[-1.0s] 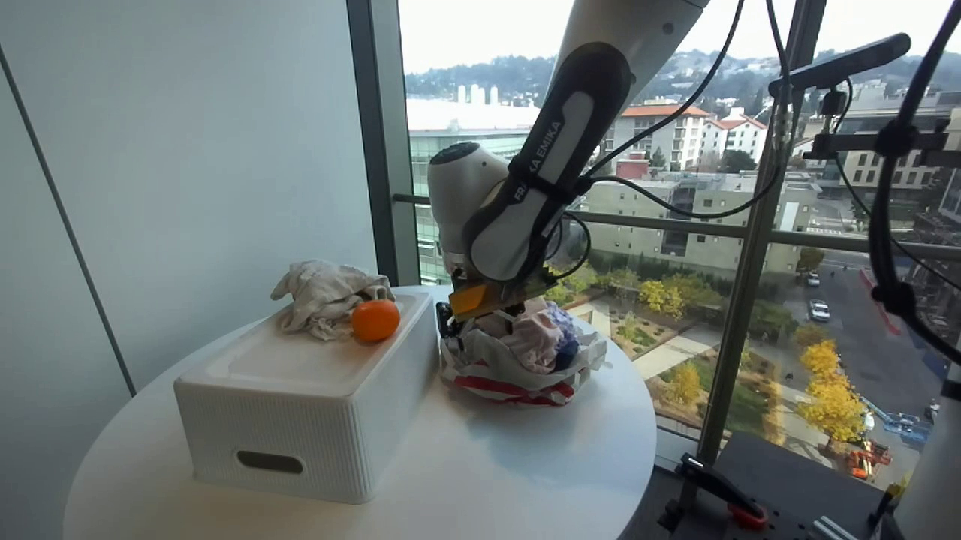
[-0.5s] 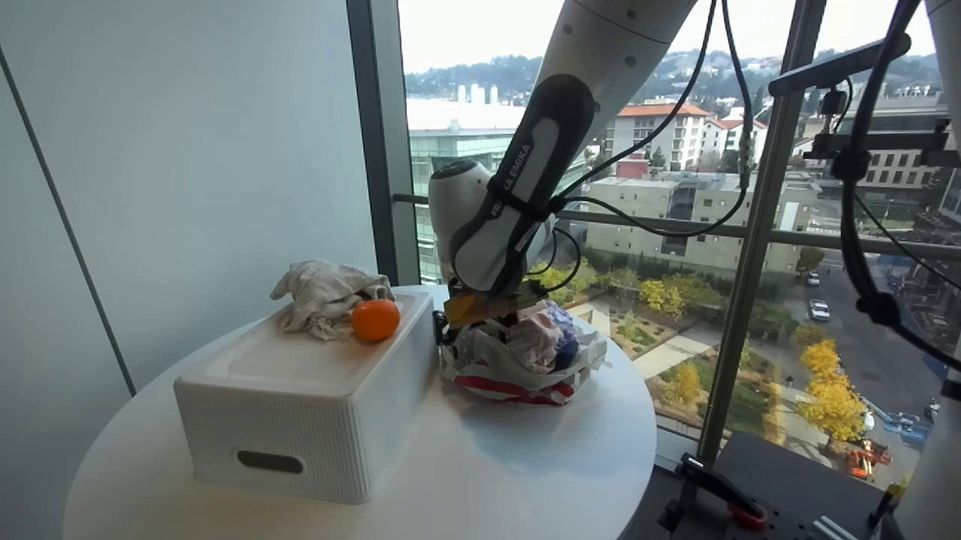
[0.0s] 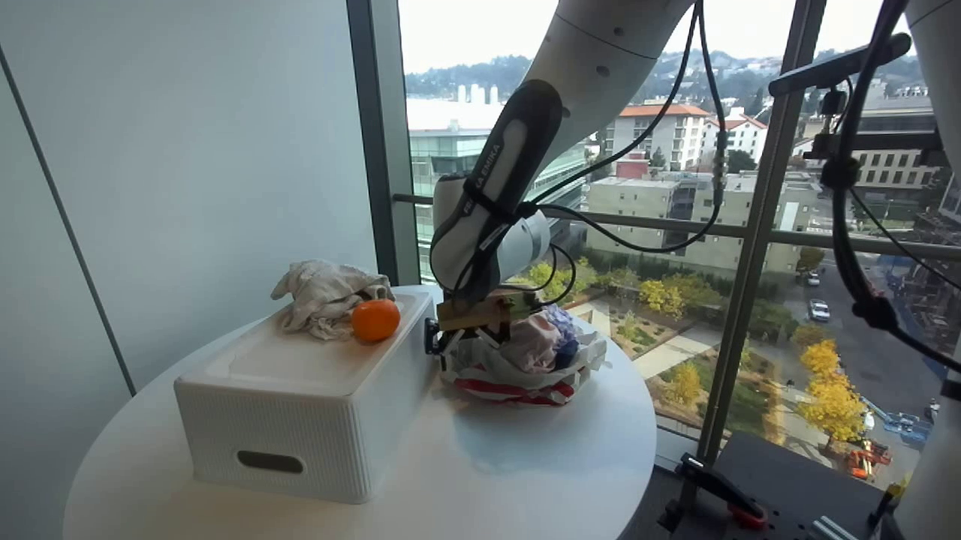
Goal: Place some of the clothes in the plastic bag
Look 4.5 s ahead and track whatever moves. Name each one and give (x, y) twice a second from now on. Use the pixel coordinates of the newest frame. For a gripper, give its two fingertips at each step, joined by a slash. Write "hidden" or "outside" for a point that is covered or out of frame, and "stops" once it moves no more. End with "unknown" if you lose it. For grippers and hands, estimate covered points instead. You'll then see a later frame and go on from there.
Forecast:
white and red plastic bag of clothes: (521, 357) (525, 355) (526, 354) (521, 359) (521, 365) (524, 370) (524, 388) (527, 403) stops
gripper: (491, 360)/(446, 368) (513, 364)/(477, 372) (500, 372)/(488, 374) (483, 368)/(481, 369) (468, 329)/(466, 329) (503, 344)/(502, 344) (534, 380)/(533, 381) (543, 411)/(541, 412) (541, 418)/(522, 432) (520, 348)/(471, 373)

